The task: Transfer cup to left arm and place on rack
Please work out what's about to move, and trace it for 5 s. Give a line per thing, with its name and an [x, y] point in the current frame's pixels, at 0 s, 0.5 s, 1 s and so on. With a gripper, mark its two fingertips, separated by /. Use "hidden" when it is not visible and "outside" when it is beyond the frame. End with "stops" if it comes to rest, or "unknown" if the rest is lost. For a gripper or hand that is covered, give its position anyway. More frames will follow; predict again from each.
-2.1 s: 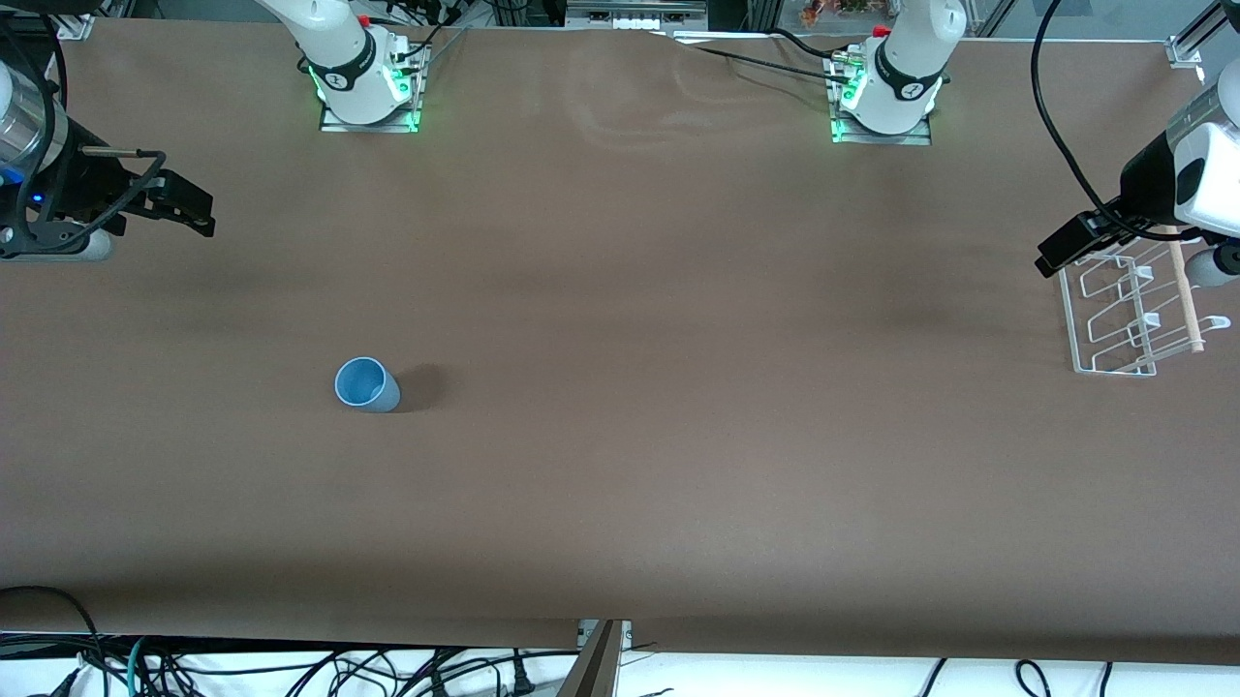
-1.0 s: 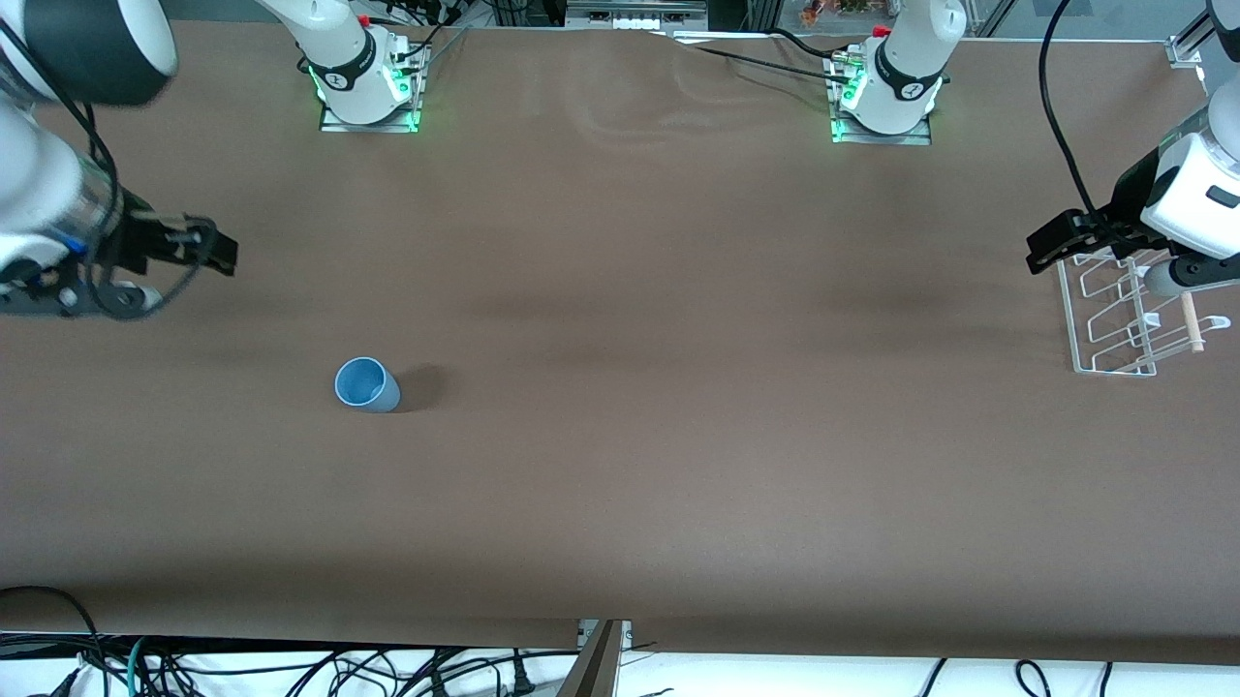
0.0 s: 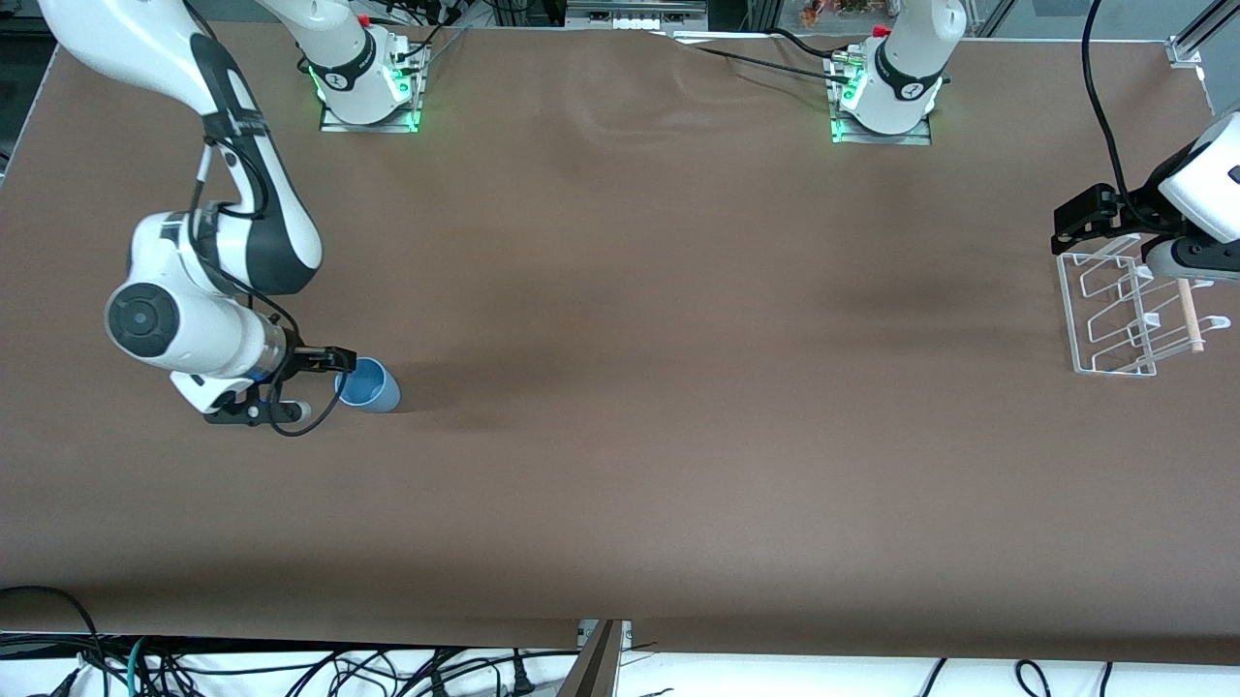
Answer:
blue plastic cup: [366, 385] [366, 385] [368, 377] [385, 377] [436, 375] [531, 354] [593, 335] [632, 333] [645, 324] [648, 313] [644, 311]
robot's left gripper: [1056, 246]/[1139, 254] [1056, 247]/[1139, 254] [1056, 247]/[1138, 254] [1046, 256]/[1125, 264] [1053, 259]/[1131, 267] [1051, 280]/[1119, 291] [939, 270]/[1001, 313] [725, 270]/[774, 329] [666, 287]/[696, 346] [656, 296]/[680, 353] [651, 311]/[667, 353]
robot's right gripper: [289, 367]/[346, 367] [304, 370]/[357, 370] [324, 373]/[344, 373] [341, 378]/[344, 378] [402, 377]/[405, 377] [501, 351]/[503, 351] [564, 335]/[566, 335] [601, 332]/[603, 331] [614, 322]/[615, 322] [622, 308]/[624, 308] [615, 312]/[618, 311]

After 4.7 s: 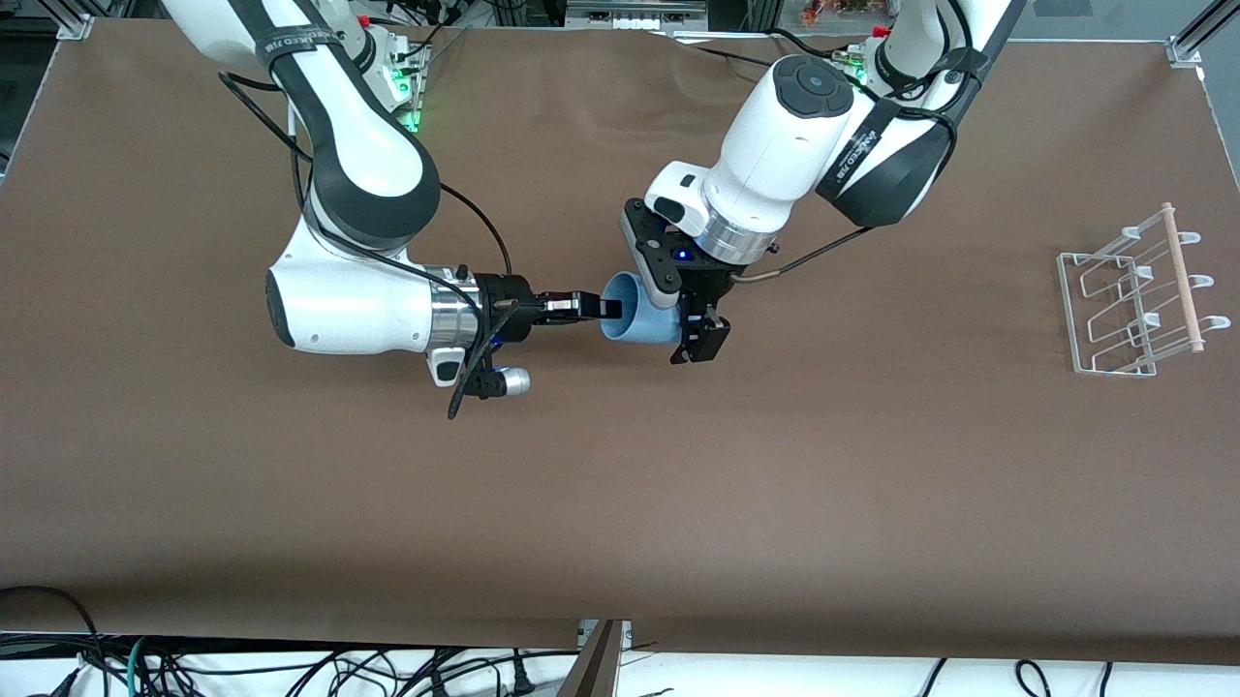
blue plastic cup: [645, 310] [643, 312] [689, 307] [835, 277] [976, 244] [1114, 212] [1168, 198] [1165, 197] [1163, 201] stops
robot's left gripper: [652, 302]/[676, 359] [652, 312]/[668, 354] [693, 307]/[712, 350] [850, 251]/[874, 295] [1029, 199]/[1066, 232] [1146, 172]/[1189, 196] [1173, 165]/[1213, 189] [1170, 163]/[1209, 187] [1167, 167]/[1206, 191] stops
robot's right gripper: [618, 309]/[620, 308] [616, 311]/[618, 311] [583, 316]/[604, 313] [463, 349]/[501, 344] [314, 360]/[368, 350] [143, 324]/[216, 322] [76, 251]/[159, 254] [79, 243]/[162, 243] stops

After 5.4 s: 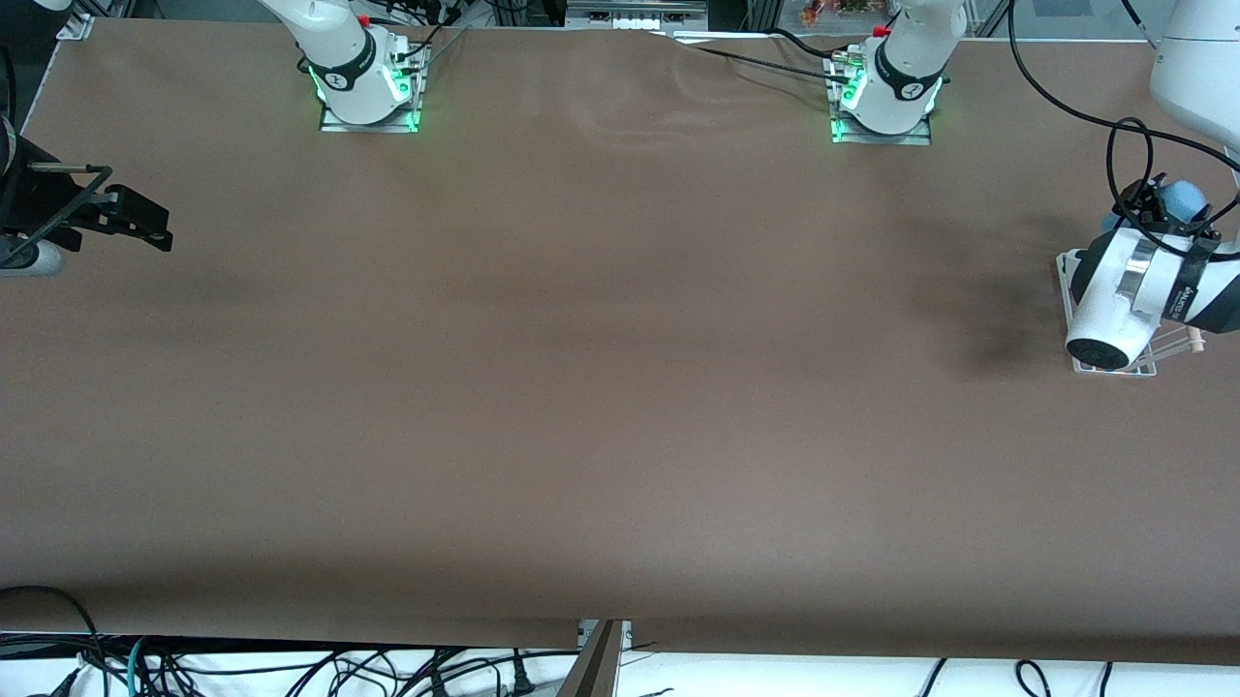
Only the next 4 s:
blue plastic cup: [1157, 213] [1108, 252] [1106, 254] [1106, 254] hidden [1106, 254] stops
robot's left gripper: [1164, 177]/[1207, 206] [1172, 178]/[1227, 211] [1161, 211]/[1226, 240] [1121, 256]/[1205, 287] [1061, 246]/[1149, 267] [1073, 240]/[1151, 256] [1009, 235]/[1090, 245] stops

